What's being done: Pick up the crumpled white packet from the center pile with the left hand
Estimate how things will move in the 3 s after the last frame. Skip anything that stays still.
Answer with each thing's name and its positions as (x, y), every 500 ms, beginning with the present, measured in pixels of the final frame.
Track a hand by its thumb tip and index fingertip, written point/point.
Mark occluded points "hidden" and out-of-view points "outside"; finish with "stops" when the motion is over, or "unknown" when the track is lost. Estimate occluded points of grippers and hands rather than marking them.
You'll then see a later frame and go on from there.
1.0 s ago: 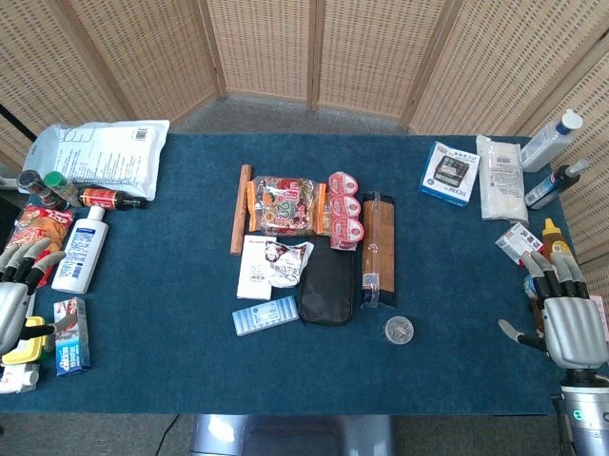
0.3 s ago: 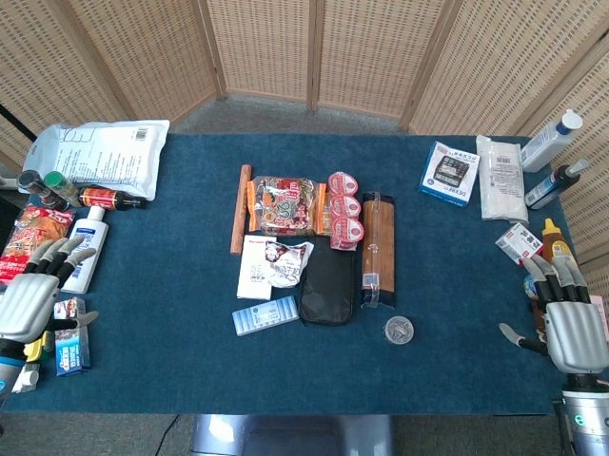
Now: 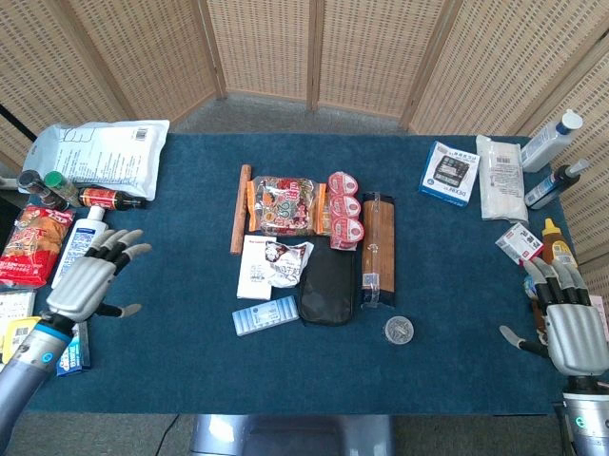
crumpled white packet: (286, 263) (286, 263) (286, 263) (283, 264) (274, 266) (252, 246) (232, 224)
left robot hand: (140, 307)/(150, 247) (211, 295)/(229, 241) (254, 293)/(276, 239) (268, 293)/(286, 246) (270, 286)/(278, 252) (251, 267)/(250, 231) (230, 249)/(224, 207)
right robot hand: (501, 328)/(525, 262) (515, 335)/(542, 272) (522, 340)/(555, 276) (532, 345)/(567, 281) (531, 346)/(567, 282) (519, 343)/(551, 279) (512, 343)/(543, 279)

